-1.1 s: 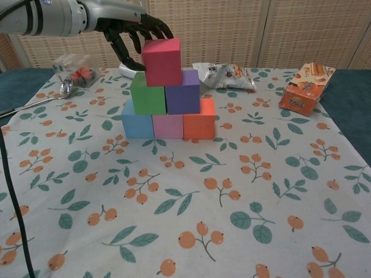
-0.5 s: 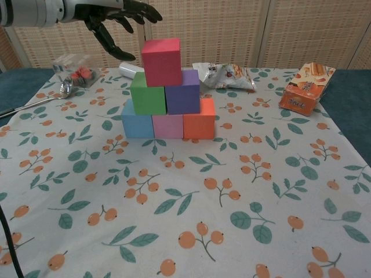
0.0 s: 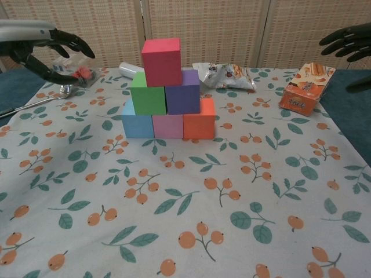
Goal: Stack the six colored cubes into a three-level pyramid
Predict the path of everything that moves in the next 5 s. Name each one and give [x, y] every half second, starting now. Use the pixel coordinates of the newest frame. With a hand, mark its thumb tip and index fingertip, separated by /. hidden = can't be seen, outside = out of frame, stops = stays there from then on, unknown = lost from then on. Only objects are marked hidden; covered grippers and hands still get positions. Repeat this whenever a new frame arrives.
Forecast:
left robot hand: [78, 80]/[94, 57] [93, 92]/[102, 94] [107, 90]/[109, 99] [108, 90]/[111, 100] [114, 90]/[117, 100] [120, 91]/[123, 100] [123, 92]/[126, 101] [126, 93]/[129, 103] [128, 94]/[130, 105] [128, 94]/[131, 105] [109, 96]/[112, 105]
right robot hand: [347, 89]/[320, 44] [264, 84]/[248, 68] [223, 72]/[221, 83] [202, 74]/[204, 84] [198, 78]/[201, 87] [195, 78]/[199, 87] [194, 80]/[198, 89] [194, 81]/[198, 89] [192, 82]/[197, 90] [192, 83]/[197, 90] [214, 84]/[217, 89]

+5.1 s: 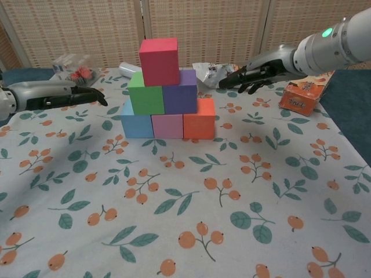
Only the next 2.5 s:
left robot hand: [104, 96]/[107, 105] [100, 114]/[103, 123] [109, 115]/[112, 125] [118, 116]/[120, 125] [118, 115]/[120, 126] [94, 97]/[97, 106]
right robot hand: [219, 85]/[223, 89] [228, 104]/[231, 107] [213, 112]/[217, 116] [206, 112]/[210, 115] [205, 113]/[210, 116] [231, 93]/[234, 95]

